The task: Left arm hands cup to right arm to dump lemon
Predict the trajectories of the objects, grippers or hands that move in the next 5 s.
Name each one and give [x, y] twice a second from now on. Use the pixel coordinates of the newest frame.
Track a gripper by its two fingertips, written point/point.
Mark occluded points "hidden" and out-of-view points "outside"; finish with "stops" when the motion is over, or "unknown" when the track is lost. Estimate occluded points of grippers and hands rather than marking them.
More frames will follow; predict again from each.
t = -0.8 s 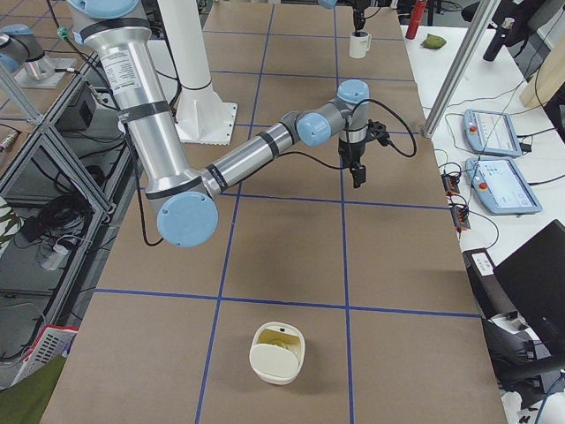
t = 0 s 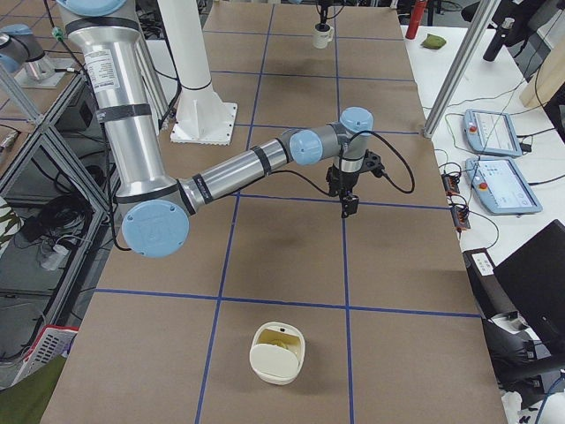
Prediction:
white mug: [322, 36] [315, 43] [312, 46] stops
robot's left gripper: [321, 32]/[321, 33] [314, 39]/[314, 39] [311, 43]/[311, 43] [312, 38]/[311, 46] [320, 23]/[320, 31] [331, 1]/[330, 10] outside/[328, 5] stops
robot's right gripper: [332, 197]/[344, 217] [329, 200]/[340, 221] [328, 200]/[340, 221] [327, 199]/[339, 220] [336, 202]/[347, 224] [337, 233]/[344, 259] [322, 257]/[324, 286] [317, 261]/[319, 291] [319, 257]/[319, 289] [313, 258]/[312, 289] [305, 263]/[304, 294]

